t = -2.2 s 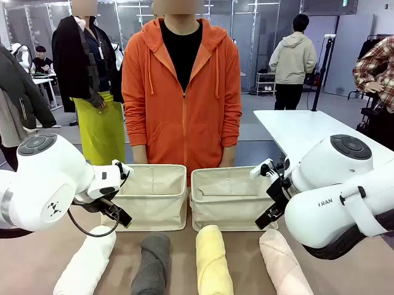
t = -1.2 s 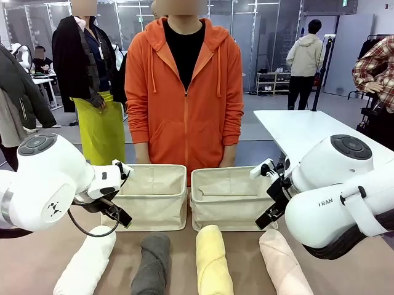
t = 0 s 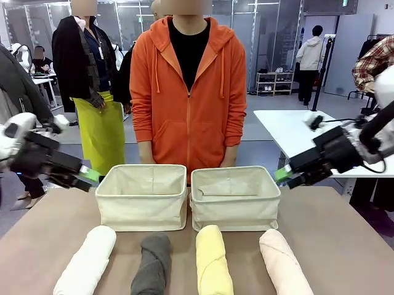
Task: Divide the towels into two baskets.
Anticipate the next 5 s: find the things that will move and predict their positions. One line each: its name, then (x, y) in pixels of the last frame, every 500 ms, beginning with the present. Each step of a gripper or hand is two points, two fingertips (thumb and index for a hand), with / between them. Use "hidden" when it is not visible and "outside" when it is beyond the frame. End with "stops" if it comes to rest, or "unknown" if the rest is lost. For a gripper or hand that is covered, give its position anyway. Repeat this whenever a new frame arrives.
hand on the left: (156, 171)/(151, 183) (156, 171)/(151, 183) (159, 171)/(153, 181) (163, 158)/(156, 167) (160, 157)/(153, 166) (156, 160)/(148, 171) (152, 158)/(145, 169) stops
hand on the right: (219, 174)/(223, 185) (220, 174)/(224, 185) (223, 174)/(228, 185) (236, 173)/(241, 184) (245, 171)/(249, 182) (243, 172)/(247, 182) (234, 173)/(238, 183) (223, 173)/(228, 184) stops
robot's left gripper: (97, 179)/(91, 188) (18, 159)/(18, 178) outside outside outside outside (9, 160)/(1, 178) (56, 193)/(39, 200) (65, 228)/(45, 228) (82, 243)/(60, 242) (96, 249)/(72, 250)
robot's right gripper: (288, 186)/(276, 176) (372, 177)/(369, 154) outside outside stops

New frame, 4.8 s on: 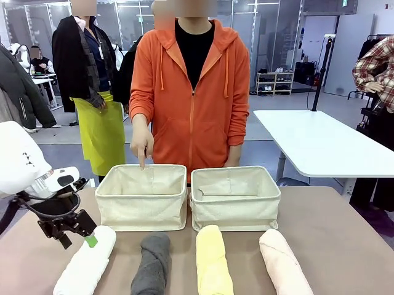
white rolled towel: (85, 265) (85, 265) (85, 265) (84, 263) (81, 260) (73, 254) (73, 244) (88, 203) (116, 175) (130, 169) (137, 175)
hand on the left: (148, 157)/(142, 170) (149, 157)/(144, 170) (149, 157)/(144, 170) (150, 158)/(145, 171) (151, 159)/(145, 172) (151, 159)/(145, 173) (151, 159)/(145, 173) (150, 159)/(145, 172) (152, 155)/(146, 169) (154, 159)/(148, 171) (152, 170)/(146, 180)
robot's left gripper: (92, 246)/(68, 247) (102, 252)/(78, 253) (107, 252)/(85, 252) (101, 255)/(91, 255) (100, 248)/(90, 248) (92, 235)/(82, 233) (92, 237)/(82, 235) (96, 196)/(92, 188) (135, 176)/(137, 167) (142, 171)/(144, 163) (150, 176)/(152, 169)

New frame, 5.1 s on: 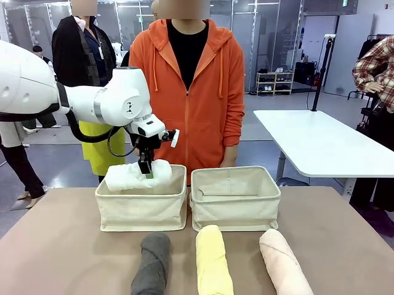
white rolled towel: (139, 176) (154, 192) (152, 195) stops
hand on the left: (151, 172)/(145, 183) (149, 175)/(143, 185) (149, 175)/(143, 185) (150, 175)/(144, 184) (151, 173)/(146, 184) (155, 172)/(148, 183) (155, 171)/(148, 183) (155, 171)/(148, 183) (160, 171)/(153, 182) (166, 170)/(160, 181) (172, 169)/(166, 180)
hand on the right: (219, 173)/(223, 184) (217, 174)/(222, 185) (217, 174)/(222, 185) (218, 174)/(222, 185) (219, 174)/(223, 185) (220, 173)/(224, 184) (220, 173)/(224, 184) (220, 173)/(224, 184) (226, 167)/(232, 179) (234, 160)/(242, 173) (242, 153)/(252, 167)
robot's left gripper: (150, 178)/(153, 169) (151, 178)/(154, 166) (152, 178)/(156, 165) (152, 178)/(156, 165) (152, 178)/(156, 165) (142, 167)/(144, 157) (95, 167)/(99, 165) (21, 181)/(30, 189) outside stops

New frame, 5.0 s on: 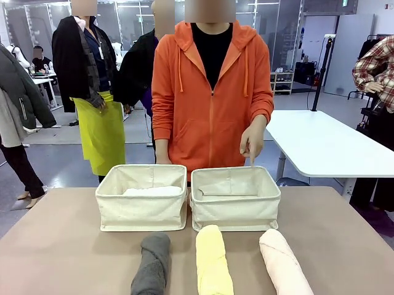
pale pink rolled towel: (286, 269) (286, 269) (286, 269) (286, 269) (286, 269) (286, 269) (286, 269) (286, 269) (285, 269) (287, 267) (292, 259)
hand on the left: (172, 169)/(166, 180) (170, 171)/(164, 181) (173, 170)/(167, 181) (166, 170)/(160, 181) (159, 169)/(153, 180) stops
hand on the right: (242, 153)/(252, 167) (239, 154)/(249, 169) (236, 154)/(244, 169) (232, 154)/(241, 169) (229, 154)/(238, 170) (227, 154)/(236, 170) (226, 154)/(235, 170) stops
robot's right gripper: outside outside outside (346, 191)/(331, 170) (316, 221)/(293, 208) (305, 237)/(280, 228) (297, 249)/(271, 246) (292, 261)/(266, 260) (285, 267)/(270, 267) (284, 265)/(272, 265) (283, 248)/(273, 252)

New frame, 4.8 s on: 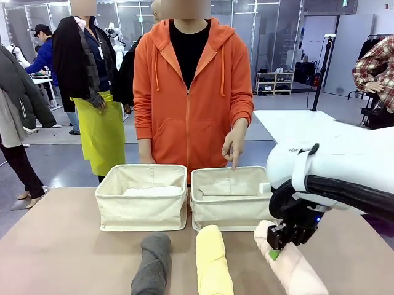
pale pink rolled towel: (290, 263) (294, 253) (296, 246) (292, 235) (267, 208) (241, 181) (234, 179) (230, 183) (228, 190) (227, 194) (227, 194)
hand on the right: (223, 154)/(233, 171) (223, 154)/(233, 171) (223, 154)/(233, 171) (223, 155)/(233, 171) (222, 159)/(231, 174) (222, 163)/(229, 176) (220, 168)/(226, 181) (219, 173)/(223, 184) stops
robot's right gripper: (283, 257)/(273, 259) (283, 243)/(274, 247) (284, 245)/(275, 250) (280, 214)/(274, 221) (247, 168)/(247, 176) (229, 171)/(230, 179) (225, 176)/(226, 182) (222, 173)/(226, 187) (220, 169)/(224, 184) stops

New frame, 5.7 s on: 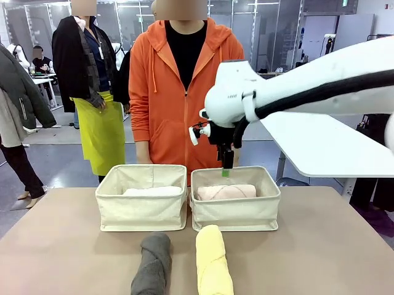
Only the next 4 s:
hand on the left: (153, 171)/(147, 183) (154, 171)/(148, 183) (154, 171)/(148, 183) (155, 171)/(149, 183) (158, 170)/(152, 180) (165, 164)/(157, 172) (159, 160)/(151, 171) (154, 156)/(145, 169) (149, 153)/(140, 167)
hand on the right: (219, 173)/(223, 184) (220, 173)/(224, 184) (222, 173)/(226, 184) (223, 173)/(228, 184) (226, 172)/(231, 184) (233, 171)/(238, 182) (239, 171)/(244, 181) (246, 170)/(250, 180) (242, 170)/(246, 181)
robot's left gripper: outside outside outside outside outside outside outside outside (18, 210)/(18, 225)
robot's right gripper: (221, 160)/(224, 175) (261, 167)/(262, 178) (306, 182)/(305, 183) (354, 197)/(357, 186) (386, 224)/(393, 210) stops

